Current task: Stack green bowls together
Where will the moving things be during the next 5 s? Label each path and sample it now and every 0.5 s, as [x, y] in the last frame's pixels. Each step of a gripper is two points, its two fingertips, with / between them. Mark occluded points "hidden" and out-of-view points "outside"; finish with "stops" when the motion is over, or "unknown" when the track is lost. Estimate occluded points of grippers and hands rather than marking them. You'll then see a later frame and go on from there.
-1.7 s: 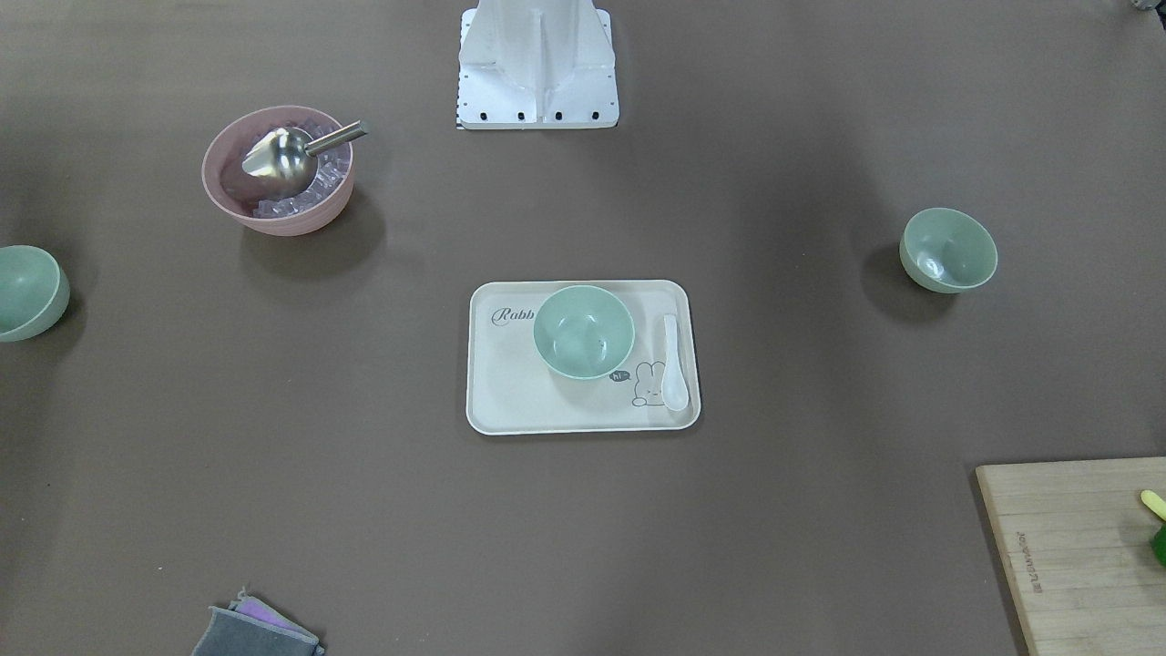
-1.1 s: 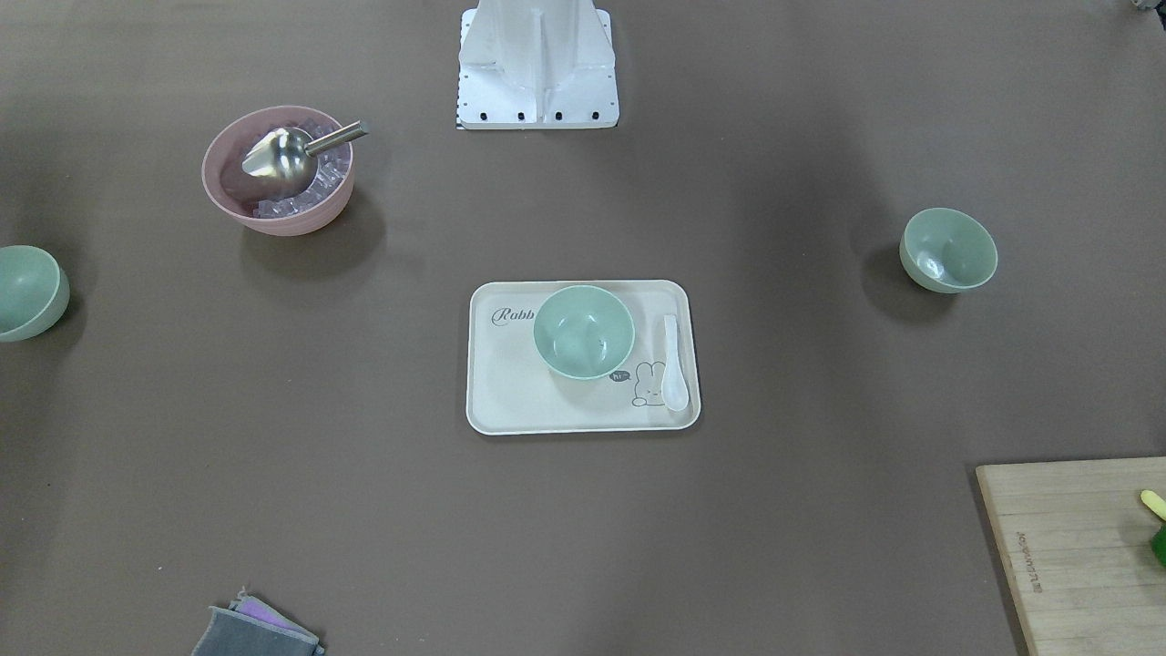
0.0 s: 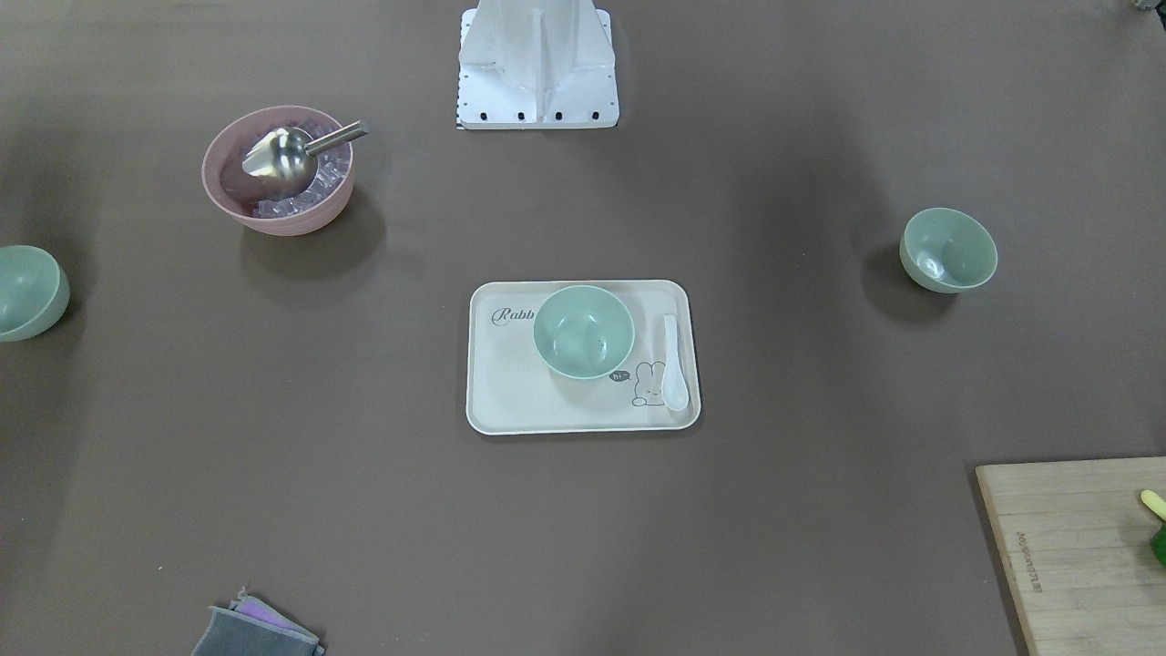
green bowl: [22, 293] [22, 293] [22, 293] [22, 293] [22, 293] [31, 295] [98, 308] [165, 321] [298, 302] [430, 280] [492, 274]
robot's left gripper: outside outside outside/[1156, 196] outside/[1155, 197] outside/[1154, 196] outside/[1155, 196] outside/[1142, 203] [1143, 228]/[1078, 223] [1083, 252]/[1020, 246] [1034, 267]/[979, 259] [995, 266]/[964, 261]
robot's right gripper: outside outside outside outside outside outside outside [102, 330]/[99, 330] [272, 306]/[269, 306] [390, 281]/[387, 281] [458, 267]/[455, 267]

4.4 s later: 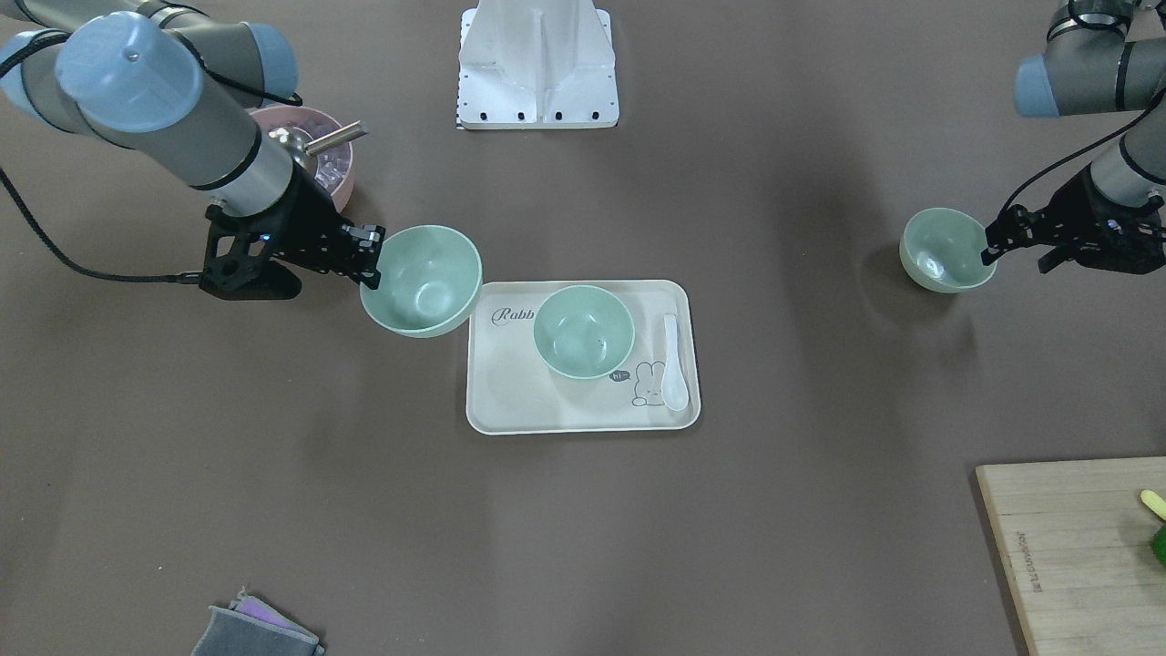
green bowl: [421, 281] [483, 275] [545, 270] [560, 292] [574, 314] [583, 326] stops
green bowl: [949, 250] [942, 252] [935, 255] [900, 271] [865, 288] [785, 293] [645, 283] [599, 291] [590, 307] [585, 315] [585, 315]
robot's left gripper: [1041, 267]/[985, 259] [1001, 266]/[962, 260] [974, 265]/[971, 264] [968, 265]/[965, 265] [942, 278]/[939, 278] [837, 313]/[834, 313] [691, 291]/[687, 291] [622, 289]/[617, 288] [691, 307]/[634, 304] [876, 292]/[813, 280] [1121, 252]/[1051, 232]
robot's right gripper: [375, 284]/[372, 285] [451, 268]/[448, 268] [495, 276]/[492, 275] [521, 300]/[518, 299] [546, 306]/[525, 304] [498, 309]/[437, 299] [290, 332]/[226, 328] [196, 334]/[132, 333] [159, 333]/[95, 332] [24, 324]/outside outside

